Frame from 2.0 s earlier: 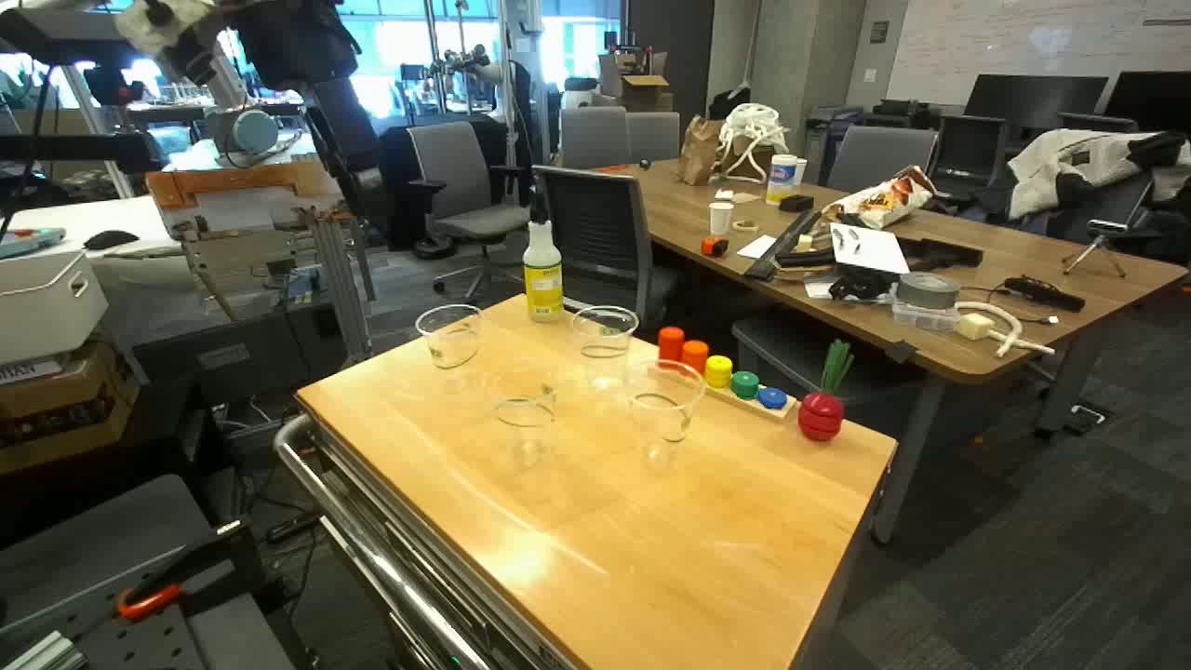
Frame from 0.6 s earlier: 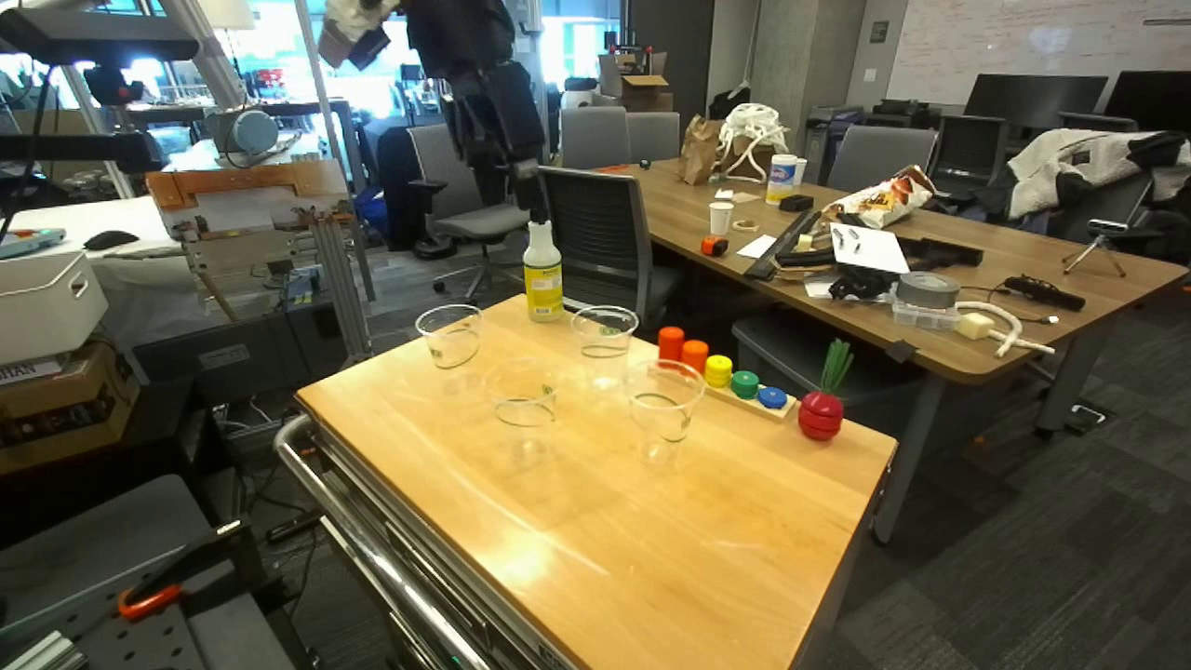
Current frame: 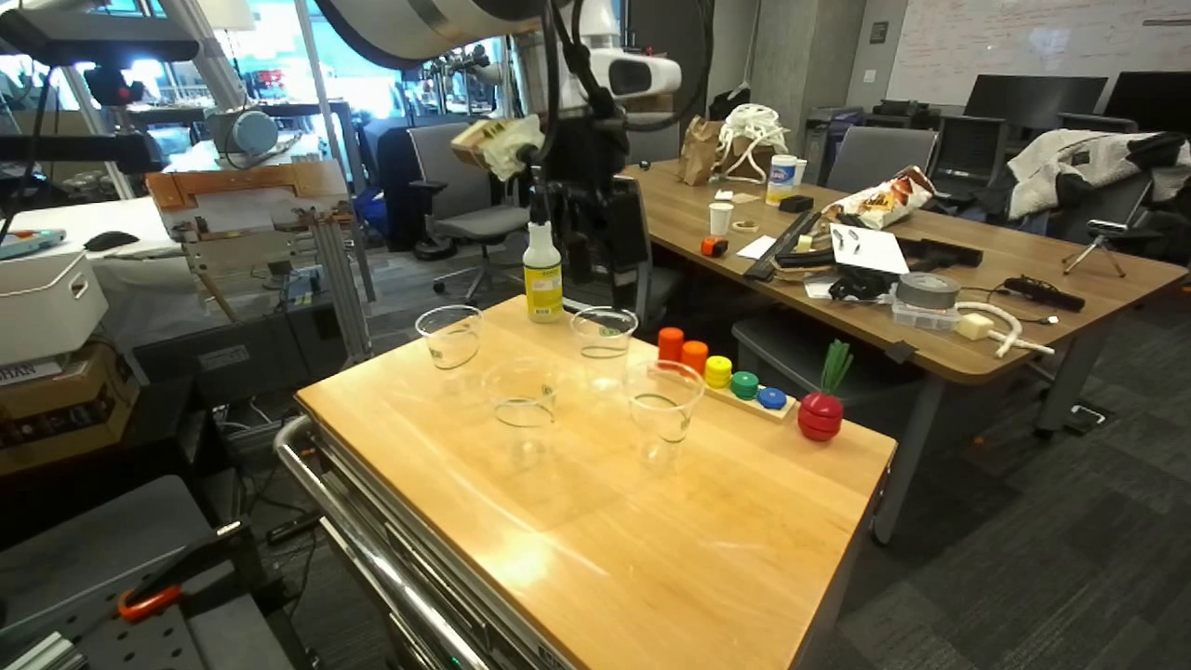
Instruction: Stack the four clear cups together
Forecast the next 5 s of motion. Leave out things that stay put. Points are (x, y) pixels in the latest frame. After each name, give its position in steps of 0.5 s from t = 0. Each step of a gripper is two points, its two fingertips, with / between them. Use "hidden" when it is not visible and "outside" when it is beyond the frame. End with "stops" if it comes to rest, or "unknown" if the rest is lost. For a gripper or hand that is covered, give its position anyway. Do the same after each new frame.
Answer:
clear plastic cup: (663, 411) (663, 411) (662, 412) (660, 413) (653, 417) (651, 414) (653, 347) (651, 280) (589, 241) (567, 268) (584, 275)
gripper: (625, 306)/(586, 285) (676, 369)/(636, 338) (694, 409)/(656, 375) (683, 433)/(649, 400) (661, 452)/(651, 436) (661, 436)/(659, 433) (668, 397)/(666, 394) (660, 271)/(660, 270) (591, 234)/(590, 234) (569, 276)/(569, 275) (588, 273)/(588, 272)

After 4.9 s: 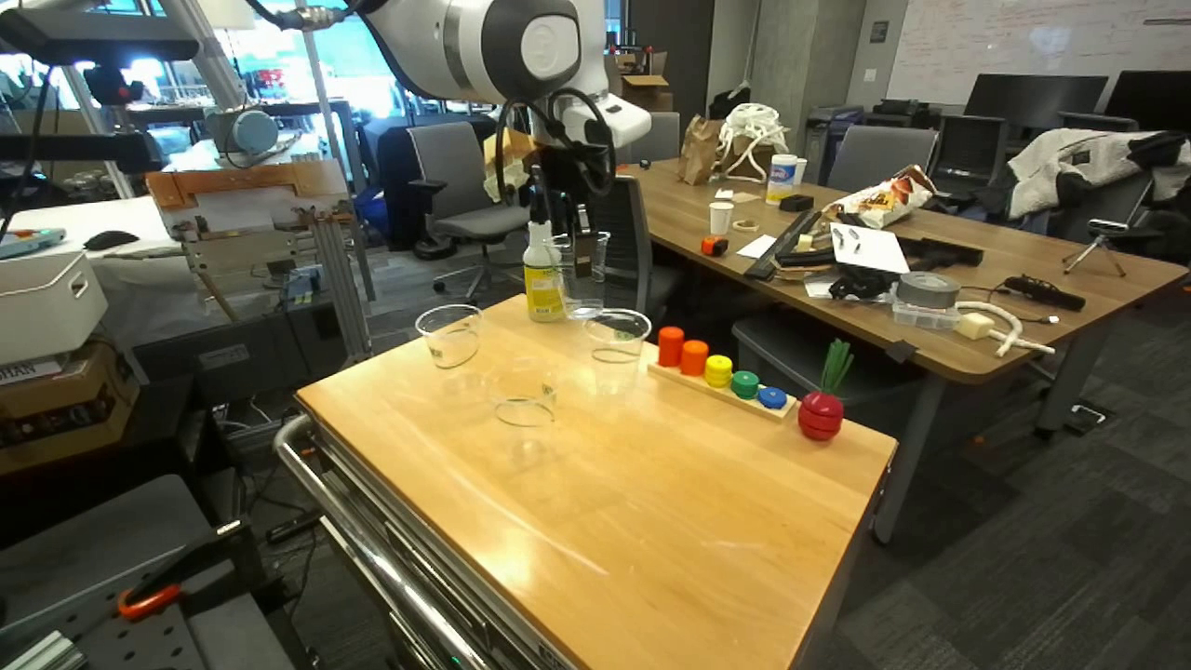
clear plastic cup: (581, 274) (592, 277) (603, 281) (614, 286) (615, 306) (615, 327) (616, 344) stops
gripper: (584, 276)/(584, 275) (600, 267)/(599, 266) (619, 269)/(619, 268) (620, 286)/(620, 284) (627, 312)/(626, 310) (634, 328)/(632, 324) (626, 323)/(615, 299) (632, 312)/(612, 281) (617, 312)/(597, 286) (612, 326)/(595, 298) (619, 345)/(605, 316)

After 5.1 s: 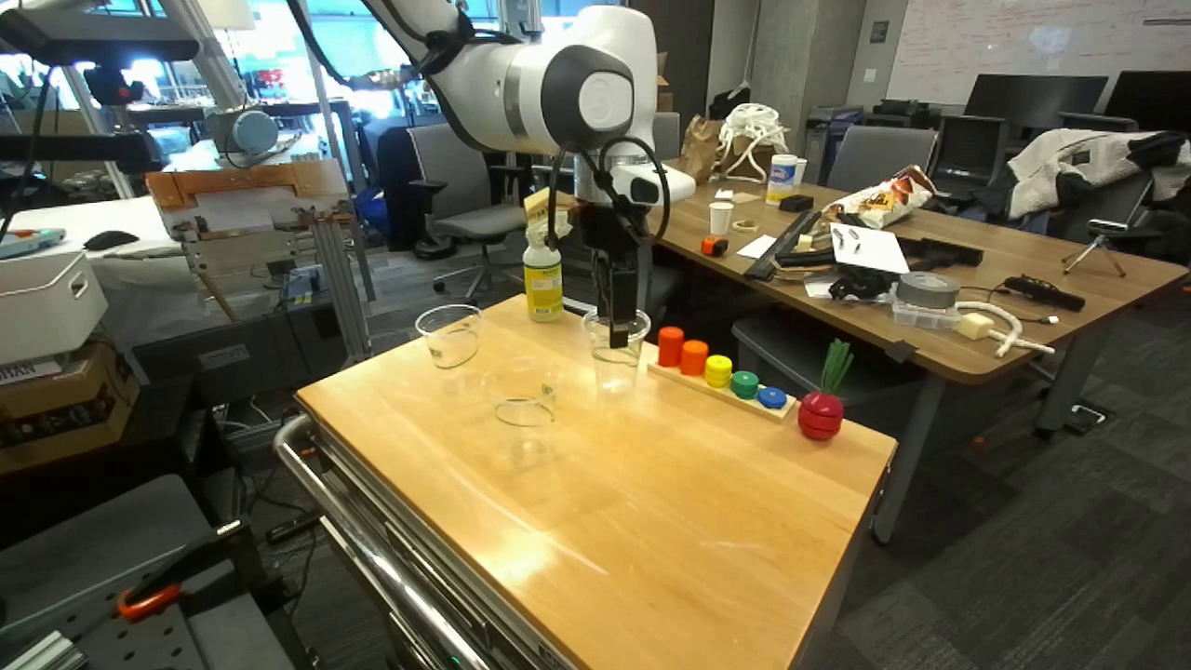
clear plastic cup: (616, 346) (616, 346) (616, 345) (614, 336) (617, 273) (588, 243) (547, 229) (505, 266) (512, 298) (510, 314) (509, 330)
clear plastic cup: (616, 352) (616, 352) (616, 350) (614, 341) (617, 279) (588, 248) (547, 234) (505, 272) (512, 303) (510, 319) (509, 335)
gripper: (619, 347)/(606, 318) (621, 357)/(614, 337) (620, 355)/(618, 351) (620, 335)/(619, 332) (616, 267)/(616, 264) (605, 209)/(605, 205) (543, 210)/(544, 206) (496, 257)/(497, 253) (504, 290)/(505, 286) (505, 306)/(506, 302) (506, 326)/(507, 321)

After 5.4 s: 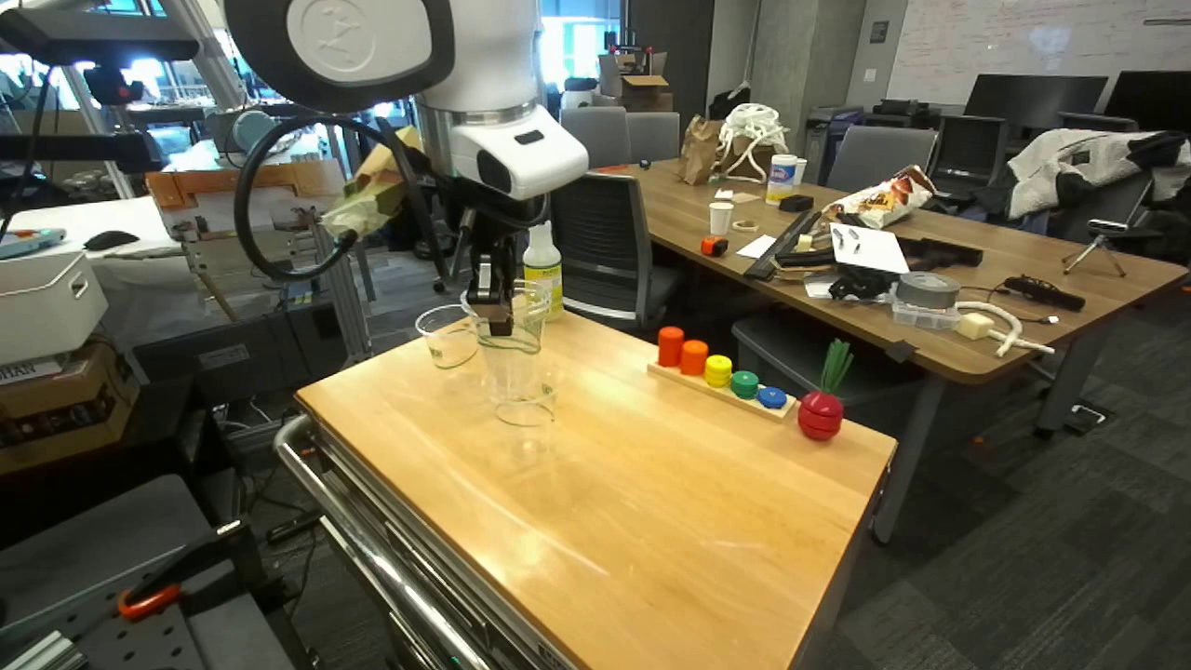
clear plastic cup: (508, 342) (515, 377) (520, 408) (515, 411) (515, 411) (515, 411) (515, 409) (515, 392) (514, 375) (508, 300) (465, 245)
clear plastic cup: (508, 348) (515, 383) (520, 413) (515, 415) (515, 415) (515, 415) (515, 413) (515, 397) (514, 381) (508, 306) (465, 251)
clear plastic cup: (523, 411) (523, 415) (522, 419) (517, 421) (517, 421) (517, 421) (517, 418) (516, 402) (514, 386) (508, 312) (466, 255)
gripper: (502, 334)/(503, 330) (505, 354)/(505, 350) (514, 372)/(515, 344) (524, 391)/(522, 340) (535, 411)/(532, 363) (538, 421)/(533, 376) (525, 434)/(522, 402) (512, 431)/(512, 424) (509, 409)/(509, 406) (518, 295)/(518, 293) (456, 236)/(456, 234)

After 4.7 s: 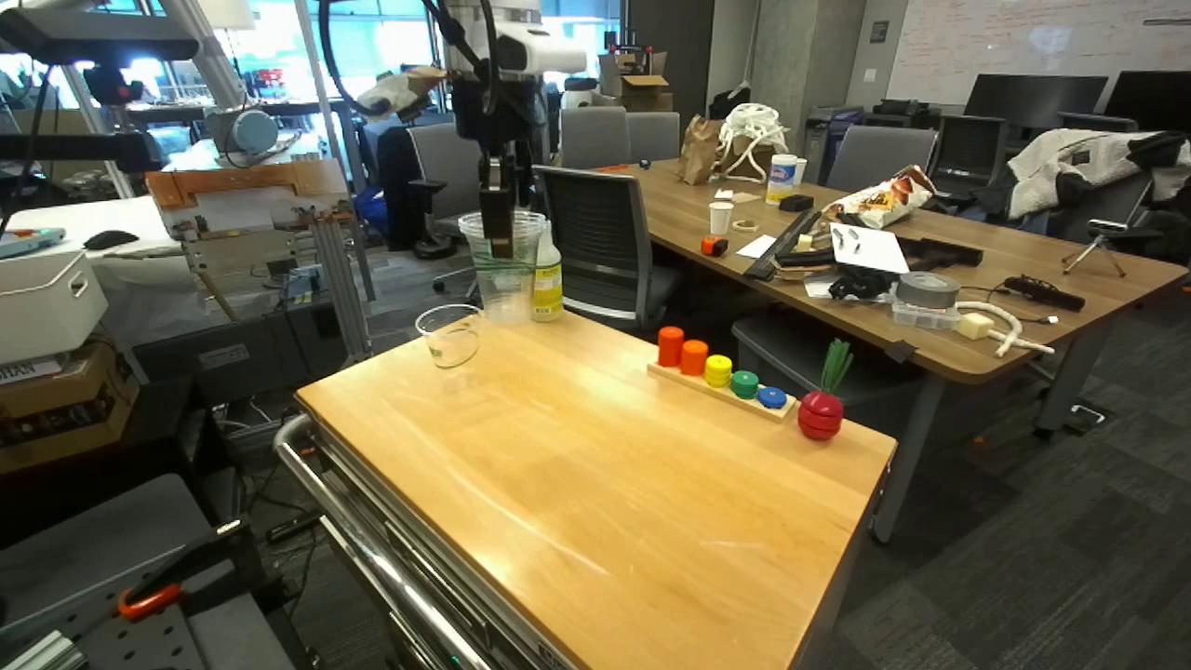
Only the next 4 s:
clear plastic cup: (504, 262) (445, 236) (436, 258) (435, 277) (437, 294) (440, 312) (442, 330) (446, 337) (449, 340)
clear plastic cup: (504, 268) (445, 242) (436, 264) (435, 283) (437, 300) (440, 317) (442, 334) (446, 341) (449, 344)
clear plastic cup: (504, 274) (447, 246) (438, 267) (437, 287) (439, 303) (441, 321) (444, 338) (447, 344) (450, 347)
gripper: (504, 261)/(504, 259) (445, 234)/(445, 231) (442, 255)/(441, 252) (437, 285)/(436, 283) (438, 293)/(437, 291) (435, 307)/(434, 304) (449, 320)/(447, 318) (461, 324)/(445, 305) (476, 296)/(448, 276)

